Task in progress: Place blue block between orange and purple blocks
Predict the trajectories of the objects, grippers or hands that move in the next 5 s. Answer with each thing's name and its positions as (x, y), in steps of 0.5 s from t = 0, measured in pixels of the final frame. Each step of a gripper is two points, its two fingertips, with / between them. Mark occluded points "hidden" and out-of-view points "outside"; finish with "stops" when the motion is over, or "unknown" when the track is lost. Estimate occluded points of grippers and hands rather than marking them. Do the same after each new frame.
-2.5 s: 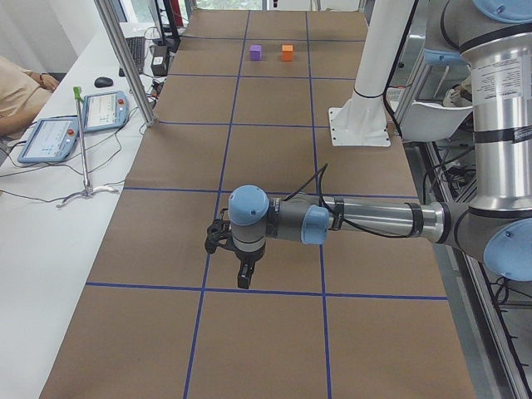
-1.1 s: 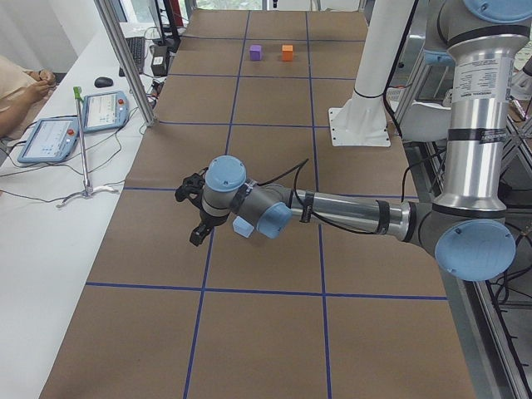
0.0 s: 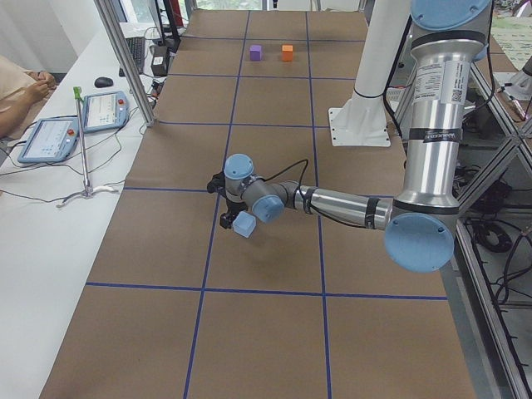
light blue block: (244, 224) (244, 224) (245, 219) (245, 213) (245, 190) (245, 143) (249, 135) (253, 128) (257, 122) stops
robot's left gripper: (229, 226)/(245, 210) (234, 229)/(247, 211) (240, 232)/(253, 214) (242, 231)/(253, 217) (238, 202)/(246, 191) (245, 152)/(249, 141) (261, 126)/(263, 117) (258, 128)/(260, 120) (254, 123)/(257, 111) (237, 121)/(245, 107) (200, 138)/(213, 124)
robot's right gripper: (276, 11)/(275, 4) (276, 11)/(275, 4) (276, 11)/(275, 4) (276, 11)/(275, 4) (276, 11)/(275, 4) (276, 11)/(275, 4) (276, 11)/(275, 4) (276, 11)/(275, 4) (272, 10)/(270, 3) (262, 8)/(258, 2) (248, 20)/(245, 16)

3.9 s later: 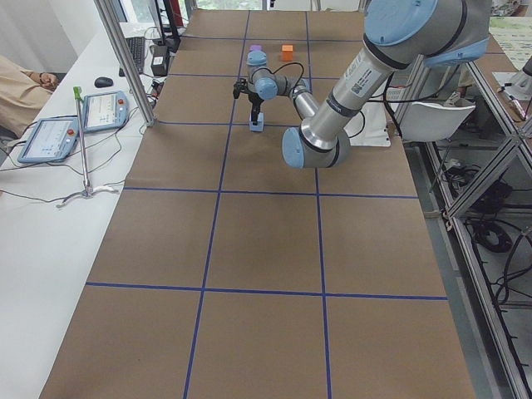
light blue block: (257, 122) (257, 122) (257, 122) (257, 122) (257, 122) (257, 122) (256, 120) (254, 117) (253, 94) (256, 64) (263, 54)
robot's left gripper: (255, 125)/(258, 113) (241, 119)/(248, 106) (203, 134)/(216, 121) (181, 186)/(195, 169) (187, 259)/(202, 236) (200, 276)/(213, 250) (206, 275)/(217, 249) (208, 276)/(219, 249) stops
robot's right gripper: (273, 10)/(271, 3) (264, 8)/(260, 2) (249, 17)/(246, 13) (245, 53)/(243, 47) (249, 90)/(250, 80) (251, 117)/(252, 106) (256, 126)/(256, 114) (257, 128)/(258, 119) (253, 103)/(253, 95) (256, 65)/(255, 58) (265, 55)/(264, 49)

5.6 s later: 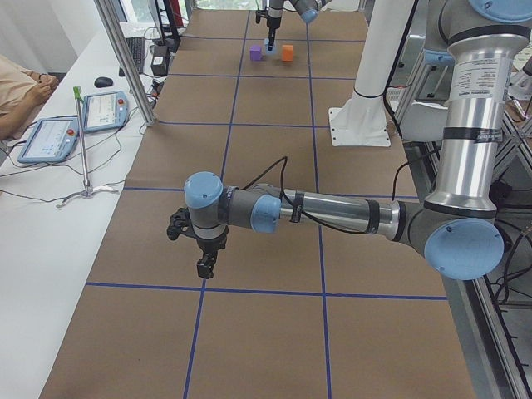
robot's left gripper: (210, 275)/(222, 249) (209, 274)/(221, 248) (209, 274)/(221, 248) (210, 274)/(221, 248) (210, 274)/(222, 248) (210, 275)/(222, 249) (211, 275)/(222, 249) (216, 281)/(226, 254) (220, 290)/(230, 262) (225, 297)/(235, 267) (227, 294)/(237, 265)
robot's right gripper: (271, 53)/(271, 47) (270, 56)/(271, 51) (270, 57)/(271, 52) (270, 58)/(270, 53) (269, 57)/(270, 49) (266, 40)/(266, 33) (268, 16)/(266, 9) (273, 10)/(271, 3) stops

